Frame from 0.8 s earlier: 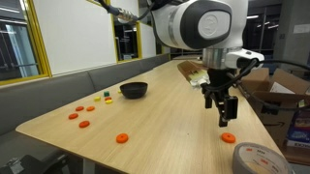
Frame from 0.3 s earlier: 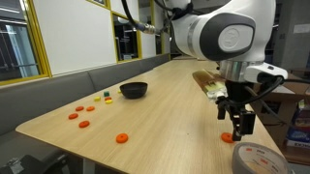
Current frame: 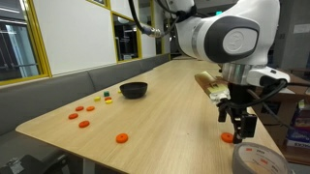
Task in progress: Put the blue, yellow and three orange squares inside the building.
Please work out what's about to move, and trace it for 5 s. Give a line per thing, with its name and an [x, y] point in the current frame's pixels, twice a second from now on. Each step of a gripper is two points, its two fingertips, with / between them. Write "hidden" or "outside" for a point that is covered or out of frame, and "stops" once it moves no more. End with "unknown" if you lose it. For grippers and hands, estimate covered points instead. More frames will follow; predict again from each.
orange round disc: [228, 138] [228, 138] [228, 138] [228, 138] [228, 138] [227, 137] [219, 125] [204, 112] [181, 97] [159, 83] [144, 76]
gripper: [237, 143]/[222, 123] [234, 143]/[219, 124] [237, 147]/[221, 127] [239, 148]/[222, 128] [239, 148]/[222, 129] [234, 146]/[223, 134] [230, 139]/[223, 131] [203, 108]/[197, 104] [173, 90]/[168, 88] [158, 81]/[153, 79] [148, 78]/[143, 76]

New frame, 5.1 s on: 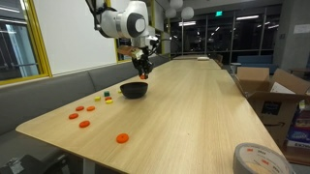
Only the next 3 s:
gripper: [146, 79]/[141, 77] [135, 81]/[130, 79] [134, 86]/[126, 82] [146, 83]/[134, 81] [144, 72]/[129, 73] [127, 62]/[109, 63] [121, 50]/[102, 52]

